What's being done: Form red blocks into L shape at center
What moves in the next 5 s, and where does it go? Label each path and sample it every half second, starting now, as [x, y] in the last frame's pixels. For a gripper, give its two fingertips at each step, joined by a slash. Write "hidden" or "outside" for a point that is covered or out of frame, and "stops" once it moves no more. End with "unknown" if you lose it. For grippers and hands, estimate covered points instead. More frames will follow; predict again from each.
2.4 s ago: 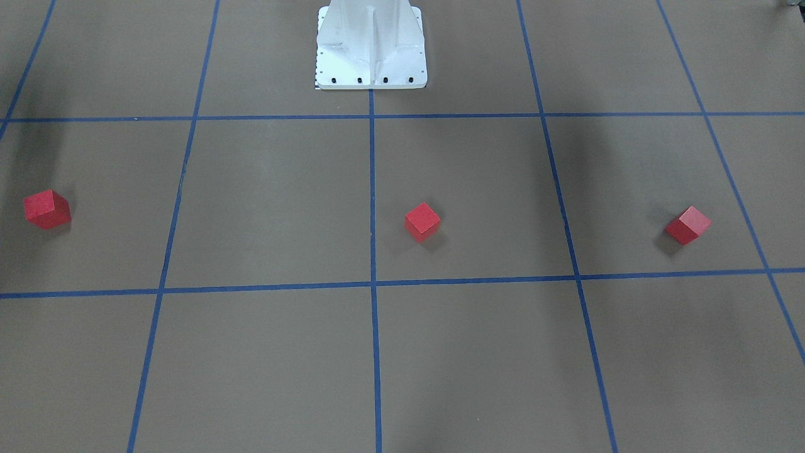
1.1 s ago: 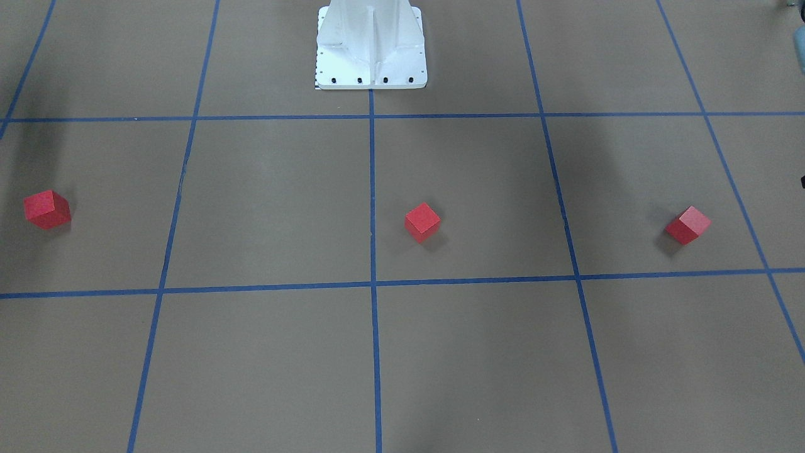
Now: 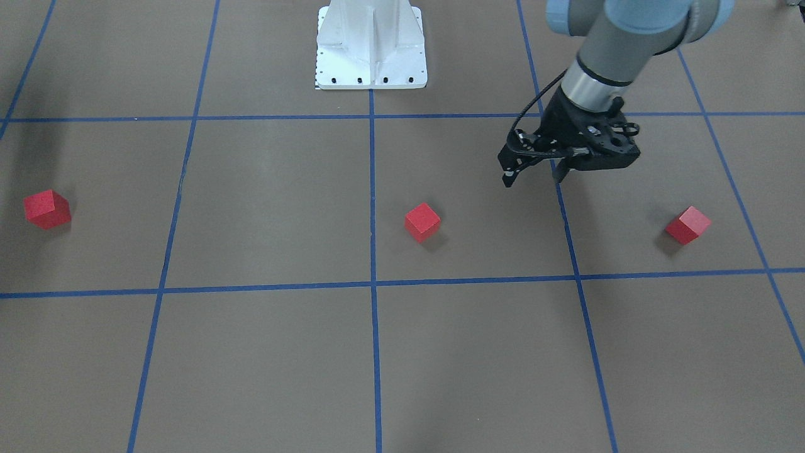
red cube: [423, 221] [423, 221] [423, 221] [423, 221] [423, 221] [419, 223] [413, 225] [406, 228] [398, 230] [388, 232] [378, 235]
robot's left gripper: [557, 182]/[510, 185] [487, 195]/[442, 205] [459, 208]/[417, 221] [440, 213]/[399, 229] [443, 216]/[403, 232] [444, 217]/[405, 233] [440, 221]/[411, 234] [427, 226]/[404, 235] [404, 233]/[377, 237] [382, 240]/[356, 241] [383, 240]/[357, 241]

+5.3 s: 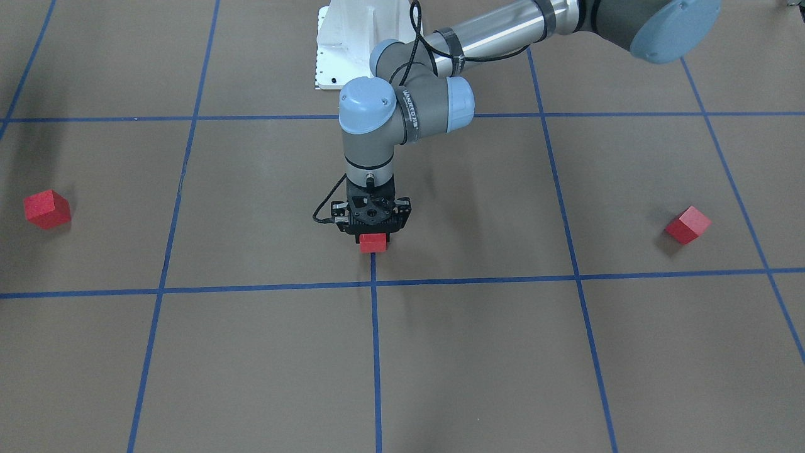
robot's left gripper: [385, 240]/[359, 242] [392, 236]/[350, 238] [392, 237]/[347, 239] [402, 239]/[354, 240] [463, 233]/[413, 234] [536, 217]/[485, 216] [545, 213]/[493, 212] stops
robot's right gripper: outside outside outside outside outside outside [29, 195]/outside [49, 197]/[1, 219] [59, 198]/[13, 219] [65, 196]/[21, 216] [63, 202]/[28, 217]

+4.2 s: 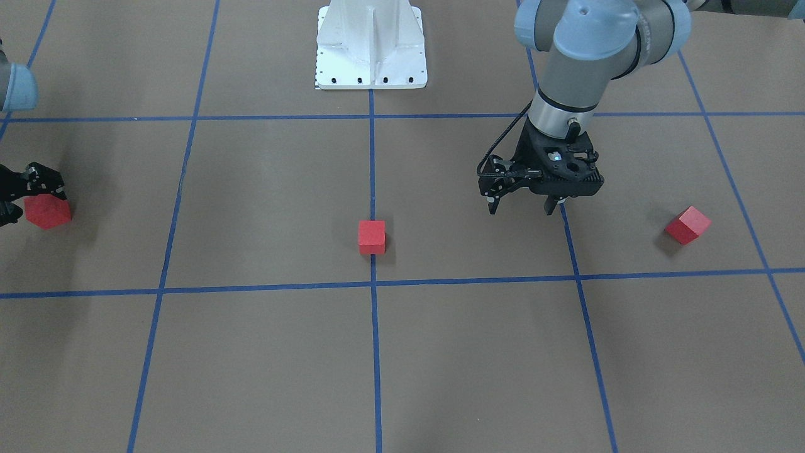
red cube: [47, 209] [47, 210] [52, 215] [82, 222] [164, 220] [232, 209] [298, 196] [363, 184] [381, 187] [379, 197] [377, 202]
robot's left gripper: [545, 213]/[493, 212] [545, 214]/[494, 212] [546, 214]/[495, 213] [556, 213]/[505, 212] [628, 213]/[574, 210] [766, 222]/[706, 214] outside/[788, 221] outside/[795, 226] stops
robot's right gripper: [63, 197]/[18, 218] [66, 196]/[22, 216] [62, 207]/[35, 218] [92, 218]/[63, 231] [171, 216]/[140, 227] [275, 185]/[245, 193] [346, 155]/[317, 163] [388, 172]/[361, 177] [404, 191]/[378, 193] [395, 199]/[370, 200] [387, 204]/[362, 204]

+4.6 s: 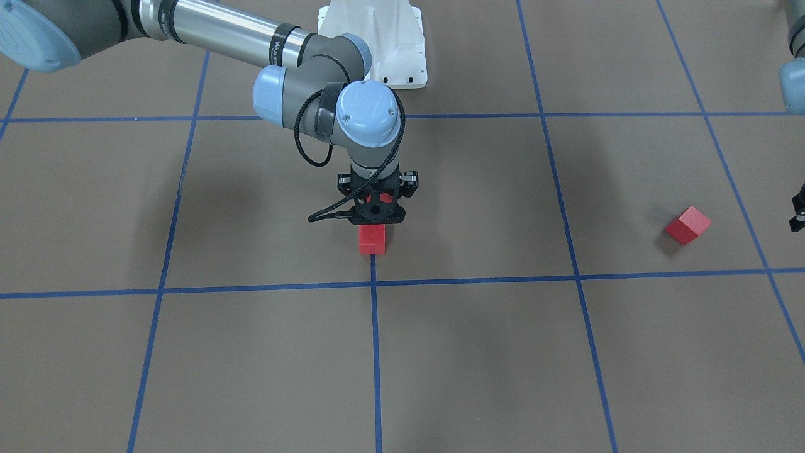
red cube: [379, 200] [376, 203] [373, 206] [372, 209] [372, 211] stops
robot's left gripper: outside/[796, 228] outside/[796, 229] outside/[796, 229] outside/[796, 229] outside/[796, 229] outside/[796, 229] outside/[796, 232] outside/[772, 237] [742, 228]/[700, 228] [724, 225]/[688, 234] [726, 221]/[692, 234]
robot's right gripper: [393, 201]/[367, 202] [386, 204]/[361, 205] [384, 208]/[359, 208] [382, 210]/[357, 210] [386, 212]/[353, 213] [387, 214]/[352, 215] [385, 220]/[345, 221] [356, 226]/[307, 227] [298, 233]/[248, 237] [285, 237]/[235, 240] [281, 238]/[231, 242]

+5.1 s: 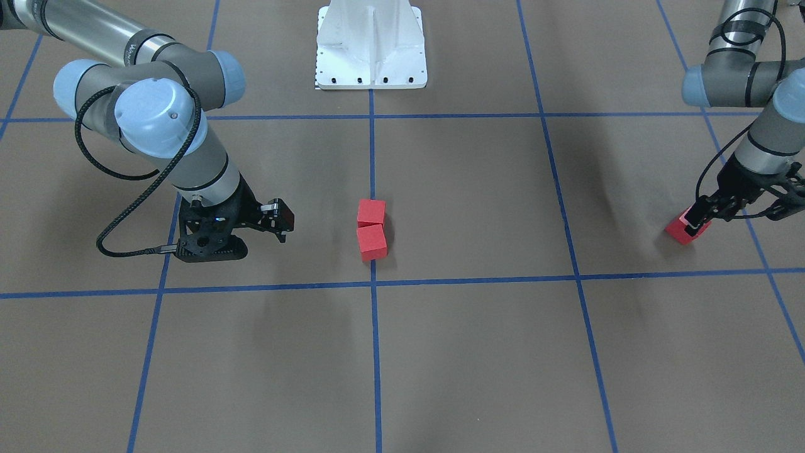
red cube: [687, 225] [685, 226] [684, 227] [642, 236] [556, 254] [499, 251] [449, 243] [412, 236] [409, 236] stops
robot's left gripper: [723, 221]/[690, 234] [707, 220]/[674, 234] [701, 222]/[673, 234] [683, 234]/[664, 244] [582, 253]/[566, 271] [473, 240]/[464, 263] [425, 234]/[419, 258] [415, 230]/[411, 253] [411, 228]/[407, 251] [406, 226]/[402, 250] [404, 227]/[400, 250]
robot's right gripper: [281, 238]/[231, 242] [280, 238]/[230, 242] [280, 238]/[229, 241] [279, 239]/[228, 242] [257, 248]/[206, 250] [236, 256]/[184, 257] stops

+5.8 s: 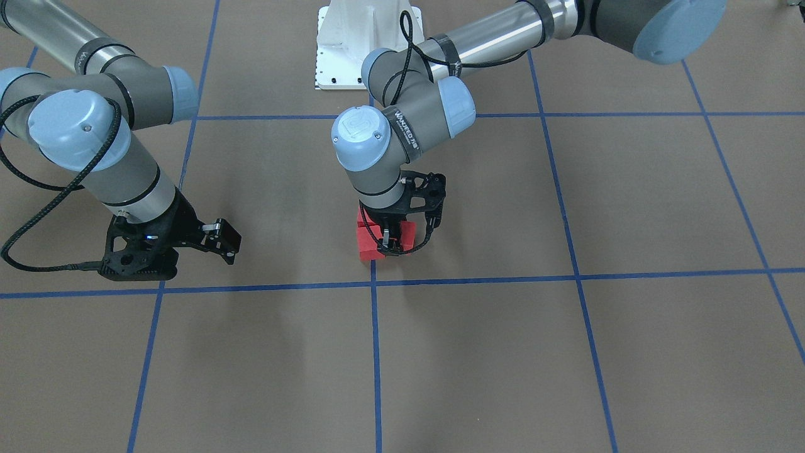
robot's left gripper: [402, 228]/[398, 251] [402, 228]/[398, 251] [403, 227]/[398, 255] [413, 224]/[406, 264] [471, 207]/[458, 249] [606, 184]/[576, 215] [716, 186]/[670, 202] outside/[788, 184] outside outside outside
robot's right gripper: [230, 260]/[179, 261] [230, 260]/[178, 261] [230, 260]/[178, 261] [230, 260]/[178, 261] [220, 265]/[168, 265] [164, 283]/[110, 282] [39, 281]/outside outside outside outside outside

